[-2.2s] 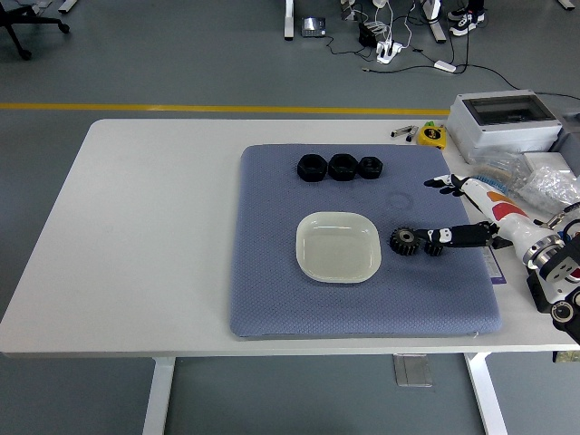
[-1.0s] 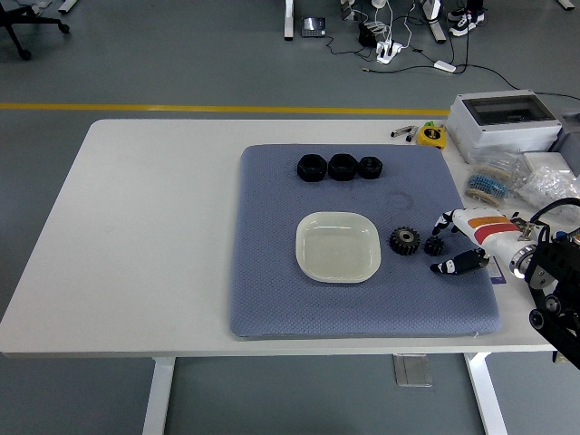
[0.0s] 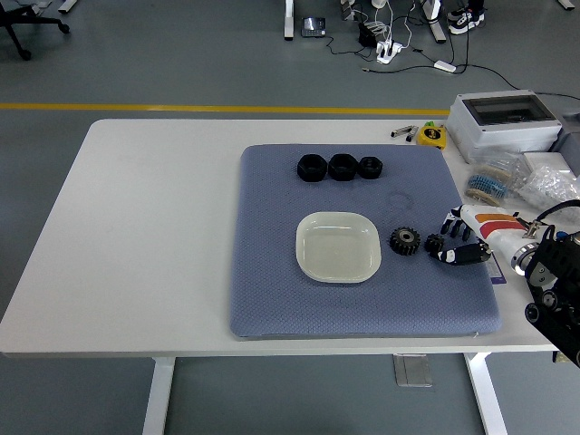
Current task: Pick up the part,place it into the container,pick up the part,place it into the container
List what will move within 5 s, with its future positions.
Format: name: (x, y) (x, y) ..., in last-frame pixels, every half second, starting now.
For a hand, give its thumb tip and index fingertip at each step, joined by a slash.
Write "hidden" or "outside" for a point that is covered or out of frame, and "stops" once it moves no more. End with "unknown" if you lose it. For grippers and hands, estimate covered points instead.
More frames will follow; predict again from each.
small black gear: (434, 244) (433, 245) (433, 245) (434, 247) (434, 250) (432, 240) (391, 229) (335, 241) (313, 267) (320, 270) (320, 270)
white and black robot hand: (430, 255)/(442, 233) (428, 254)/(438, 235) (426, 252)/(436, 237) (426, 252)/(436, 238) (427, 254)/(437, 241) (424, 245)/(435, 231) (382, 236)/(392, 220) (333, 246)/(336, 217) (334, 250)/(331, 199) (369, 237)/(371, 182) (400, 257)/(404, 218)

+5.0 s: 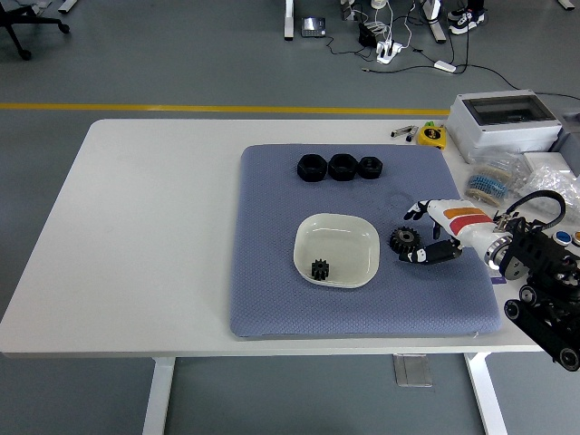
large black gear: (405, 241) (405, 241) (404, 241) (406, 231) (385, 215) (351, 223) (336, 238) (332, 245) stops
white and black robot hand: (400, 257)/(404, 218) (398, 255)/(407, 225) (397, 254)/(409, 229) (397, 242)/(410, 220) (377, 227)/(389, 202) (343, 237)/(353, 210) (335, 248)/(340, 210) (343, 248)/(342, 192) (341, 249)/(339, 194) (319, 248)/(316, 186) (317, 230)/(321, 164)

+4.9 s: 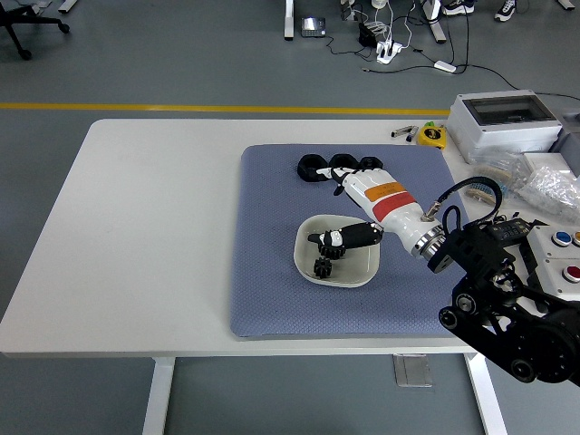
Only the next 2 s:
white and black robot hand: (308, 237)/(308, 170) (351, 198)/(371, 139) (468, 170)/(461, 132) (486, 188)/(472, 163) (488, 190)/(475, 170)

